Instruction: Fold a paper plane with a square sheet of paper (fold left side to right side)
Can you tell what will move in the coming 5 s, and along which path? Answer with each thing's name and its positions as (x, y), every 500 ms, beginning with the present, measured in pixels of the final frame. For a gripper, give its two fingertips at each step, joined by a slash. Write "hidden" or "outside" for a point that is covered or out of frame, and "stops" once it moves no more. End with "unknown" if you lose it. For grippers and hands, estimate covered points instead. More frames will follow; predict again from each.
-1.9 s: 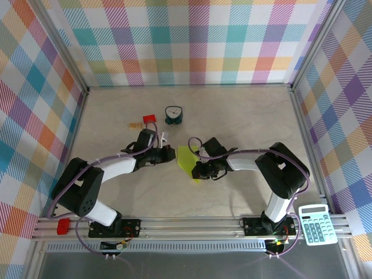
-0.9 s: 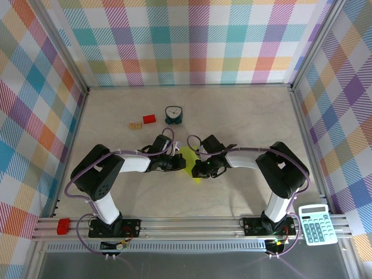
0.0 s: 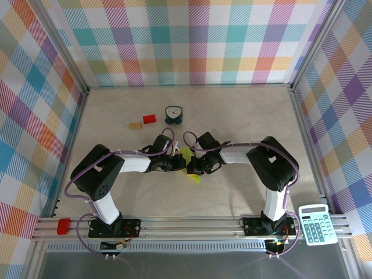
robot's left gripper: (186, 165)/(186, 165) (186, 165)/(186, 165) (185, 165)/(187, 164) (172, 150)/(180, 149) (167, 160)/(174, 158) (170, 156)/(177, 154) (178, 154)/(184, 151) (183, 152)/(183, 152) (181, 152)/(181, 152) stops
robot's right gripper: (188, 174)/(188, 174) (197, 183)/(197, 183) (205, 178)/(209, 179) (197, 163)/(205, 163) (192, 164)/(196, 164) (195, 160)/(195, 160) (196, 161)/(196, 161) (199, 159)/(202, 159) (195, 167)/(204, 163) (188, 175)/(198, 169) (187, 173)/(195, 168)

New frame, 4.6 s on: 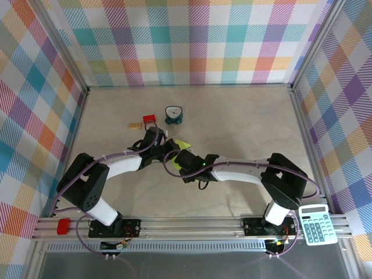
robot's left gripper: (180, 150)/(180, 150) (180, 150)/(180, 150) (180, 151)/(181, 150) (156, 138)/(161, 134) (164, 152)/(169, 148) (175, 159)/(180, 156) (178, 162)/(183, 159) stops
robot's right gripper: (187, 174)/(196, 168) (188, 173)/(194, 168) (191, 170)/(191, 170) (191, 171)/(191, 171) (189, 171)/(189, 171) (188, 173)/(188, 173) (187, 174)/(187, 174) (186, 174)/(188, 173) (187, 165)/(192, 165) (185, 164)/(189, 165) (186, 164)/(187, 164)

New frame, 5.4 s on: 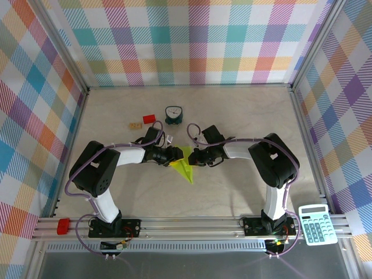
robot's right gripper: (189, 165)/(189, 165) (190, 165)/(190, 165) (190, 166)/(190, 166) (190, 166)/(190, 166) (190, 166)/(190, 166) (190, 165)/(190, 165) (192, 160)/(195, 160) (187, 171)/(187, 171) (186, 174)/(186, 174) stops

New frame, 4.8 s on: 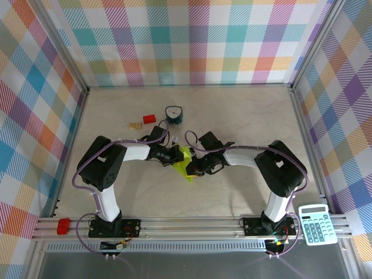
robot's right gripper: (187, 176)/(187, 176) (187, 179)/(187, 179) (188, 180)/(188, 180) (189, 181)/(189, 181) (190, 183)/(190, 183) (194, 188)/(194, 188) (189, 172)/(189, 172) stops

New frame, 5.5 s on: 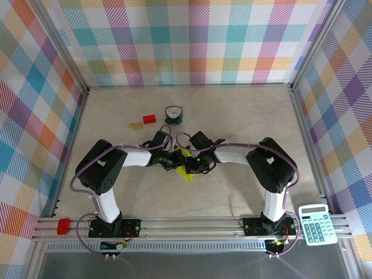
robot's left gripper: (186, 163)/(186, 163) (181, 154)/(181, 154) (178, 142)/(178, 142) (174, 139)/(174, 139) (185, 157)/(185, 157) stops
robot's right gripper: (190, 175)/(190, 175) (190, 175)/(190, 175) (189, 174)/(189, 174) (188, 172)/(188, 172) (189, 172)/(189, 172) (189, 172)/(189, 172) (187, 170)/(187, 170) (185, 168)/(185, 168) (186, 169)/(186, 169) (188, 173)/(188, 173) (191, 176)/(191, 176)

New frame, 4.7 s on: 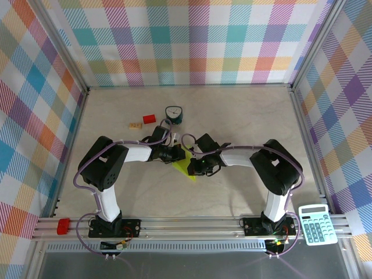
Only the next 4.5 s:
lime green paper: (183, 160) (183, 160) (183, 160) (183, 160) (182, 160) (182, 160) (186, 153) (186, 141) (185, 137) (184, 136)
robot's left gripper: (185, 157)/(185, 157) (185, 157)/(185, 157) (185, 157)/(185, 157) (185, 157)/(185, 157) (178, 143)/(183, 142) (164, 154)/(170, 152) (160, 145)/(168, 142) (175, 135)/(178, 134) (186, 135)/(187, 135) (186, 134)/(186, 134)
robot's right gripper: (189, 175)/(190, 175) (191, 176)/(191, 176) (195, 178)/(195, 178) (200, 181)/(200, 181) (196, 171)/(202, 171) (190, 166)/(194, 165) (193, 161)/(193, 161) (194, 148)/(194, 148) (192, 147)/(192, 147) (198, 144)/(203, 143)

